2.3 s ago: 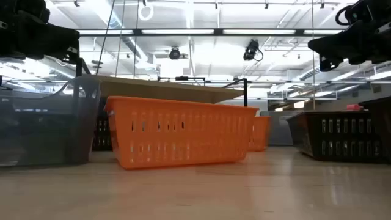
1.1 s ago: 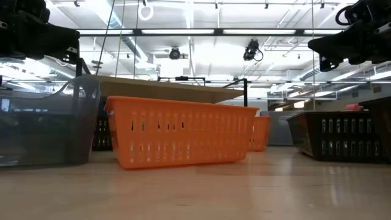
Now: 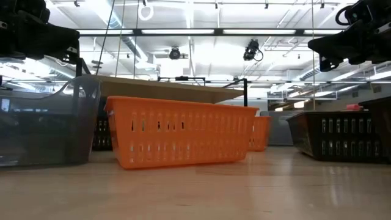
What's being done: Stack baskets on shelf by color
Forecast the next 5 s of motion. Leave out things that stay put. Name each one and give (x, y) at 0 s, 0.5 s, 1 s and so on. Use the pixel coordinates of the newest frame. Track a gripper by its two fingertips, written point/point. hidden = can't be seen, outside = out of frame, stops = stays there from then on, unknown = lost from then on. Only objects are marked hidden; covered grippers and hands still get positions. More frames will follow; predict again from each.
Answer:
robot's left gripper: (79, 34)/(76, 33) (79, 34)/(76, 33) (79, 34)/(76, 33) (79, 34)/(76, 33) (79, 34)/(76, 33) (79, 26)/(76, 23) (79, 15)/(76, 13) (79, 11)/(76, 8) (85, 1)/outside outside (144, 4)/(144, 0)
robot's right gripper: (308, 45)/(308, 46) (308, 45)/(308, 45) (308, 44)/(308, 45) (308, 44)/(308, 45) (308, 44)/(307, 45) (308, 39)/(307, 39) (308, 19)/(308, 20) (310, 6)/(309, 6) (290, 5)/(289, 12) (278, 41)/(279, 45) (302, 99)/(300, 95)

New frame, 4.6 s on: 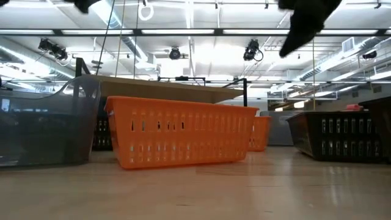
gray translucent bin: (283, 128) (283, 128) (283, 128) (284, 127) (282, 104) (263, 61) (231, 63) (213, 64) (212, 68) (210, 67) (208, 70)
robot's left gripper: outside (145, 10)/(145, 6) (143, 6)/outside outside outside (136, 2)/outside stops
robot's right gripper: (281, 56)/(282, 58) (298, 102)/(296, 97) (299, 124)/(297, 120) (299, 127)/(298, 126) (295, 104)/(295, 104) (266, 51)/(266, 51) (227, 42)/(227, 42) (227, 65)/(227, 65) (228, 67)/(226, 66) (220, 65)/(218, 64) (218, 68)/(216, 66)

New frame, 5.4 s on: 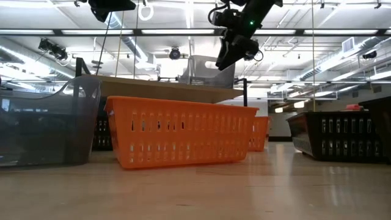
orange slotted basket: (180, 132) (180, 132) (180, 132) (180, 132) (180, 132) (180, 132) (180, 132) (147, 123) (113, 126) (113, 132) (113, 132)
orange slotted basket: (238, 133) (238, 133) (238, 133) (238, 133) (238, 133) (238, 133) (244, 133) (231, 94) (192, 40) (169, 31) (165, 45)
robot's right gripper: (220, 69)/(217, 66) (219, 66)/(216, 63) (219, 39)/(218, 35) (241, 56)/(233, 58) (274, 106)/(261, 106) (274, 122)/(260, 119) (267, 126)/(258, 123) (256, 107)/(254, 107) (217, 9)/(216, 9) (183, 14)/(183, 14) (179, 22)/(179, 22)

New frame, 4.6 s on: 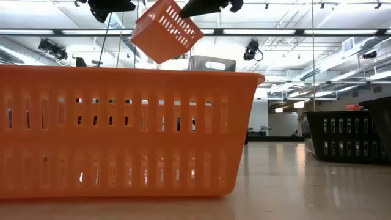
orange slotted basket: (166, 31) (164, 48) (162, 65) hidden hidden hidden hidden hidden hidden (148, 28) (156, 39)
black slotted basket: (348, 136) (348, 136) (348, 136) (348, 136) (348, 136) (348, 136) (348, 136) (331, 132) (333, 134) (335, 136) (336, 136)
robot's left gripper: (135, 5)/outside (135, 5)/outside (135, 5)/outside (135, 5)/outside (135, 5)/outside (135, 5)/outside (135, 4)/outside (135, 5)/outside (135, 5)/outside outside outside
robot's right gripper: (181, 16)/(180, 16) (180, 26)/(179, 25) (177, 29)/(176, 28) (178, 30)/(177, 30) (230, 93)/(220, 92) (239, 104)/(227, 101) (230, 120)/(219, 116) (211, 138)/(206, 135) (187, 86)/(187, 86) (154, 28)/(154, 28) (153, 36)/(153, 36)

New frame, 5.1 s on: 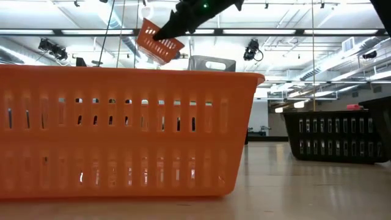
orange slotted basket: (159, 42) (158, 68) stops
black slotted basket: (336, 136) (336, 136) (336, 136) (336, 136) (336, 136) (336, 136) (336, 136) (336, 136) (328, 136) (285, 133) (203, 127)
robot's right gripper: (154, 38)/(154, 38) (151, 60)/(152, 59) (150, 49)/(151, 47) (156, 30)/(157, 30) (214, 55)/(211, 60) (260, 64)/(259, 72) (297, 51)/(296, 63) (345, 97)/(340, 101) (340, 131)/(330, 130) (274, 127)/(272, 127) (184, 93)/(184, 93)

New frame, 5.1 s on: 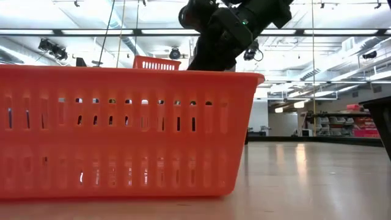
black slotted basket: (186, 126) (162, 128) hidden hidden hidden hidden hidden hidden hidden hidden hidden
robot's right gripper: (179, 88)/(178, 89) (160, 85)/(160, 88) (183, 54)/(183, 61) (317, 84)/(313, 90) outside outside outside outside outside outside (345, 131)/(344, 131)

